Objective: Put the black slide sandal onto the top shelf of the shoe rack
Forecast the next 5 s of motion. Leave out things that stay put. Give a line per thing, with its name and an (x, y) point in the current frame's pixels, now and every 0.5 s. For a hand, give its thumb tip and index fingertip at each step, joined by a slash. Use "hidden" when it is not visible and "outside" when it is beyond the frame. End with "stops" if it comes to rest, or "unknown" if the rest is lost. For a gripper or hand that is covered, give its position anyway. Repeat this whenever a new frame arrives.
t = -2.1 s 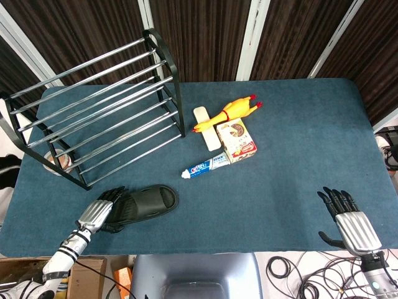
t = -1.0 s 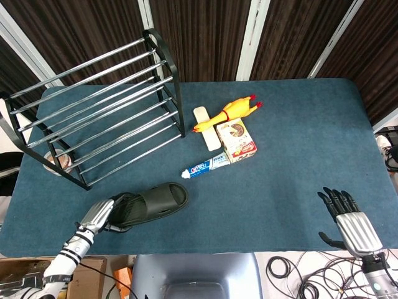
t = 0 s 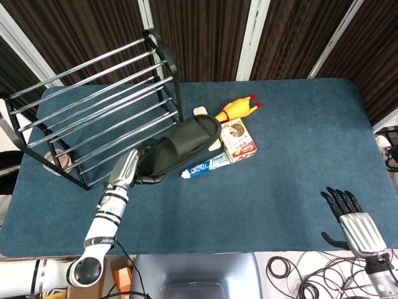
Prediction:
black slide sandal: (178, 146) (159, 123) (147, 116) (137, 117) (118, 108) (108, 106) (109, 112) (121, 115) (131, 115) (142, 113) (149, 111)
black shoe rack with metal bars: (99, 110) (98, 107) (96, 102) (98, 104) (98, 104) (98, 104) (98, 104) (98, 104) (99, 104) (103, 106) (104, 107)
left robot hand: (164, 176)/(159, 143) (147, 154)/(138, 122) (138, 145)/(125, 113) (128, 146)/(114, 115) (114, 138)/(95, 108) (108, 132)/(86, 106) (110, 141)/(91, 110) (118, 145)/(102, 114) (130, 144)/(114, 112) (142, 140)/(126, 112) (147, 134)/(133, 110)

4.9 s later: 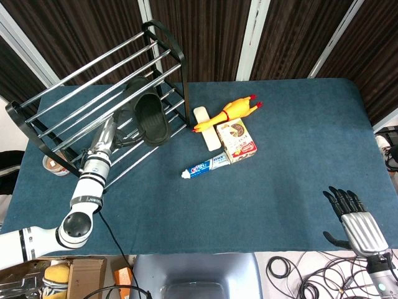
black slide sandal: (148, 111) (153, 111) (160, 108) (160, 108) (160, 108) (160, 108) (160, 108) (160, 107) (160, 107) (159, 106) (154, 101)
left robot hand: (146, 132)/(131, 110) (153, 140)/(138, 110) (161, 142)/(146, 112) (169, 157)/(161, 124) (193, 181)/(192, 143) (195, 174)/(193, 137) (196, 166)/(194, 129) (193, 162)/(189, 127) (197, 165)/(195, 129) (195, 163)/(194, 128) (192, 153)/(191, 121)

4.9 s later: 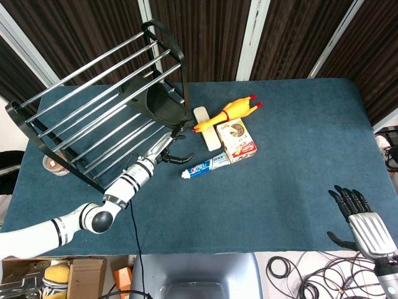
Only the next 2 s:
black slide sandal: (155, 102) (150, 97) (147, 95) stops
left robot hand: (193, 154)/(192, 121) (189, 148)/(187, 117) (188, 154)/(187, 122) (159, 183)/(161, 147) (111, 203)/(115, 168)

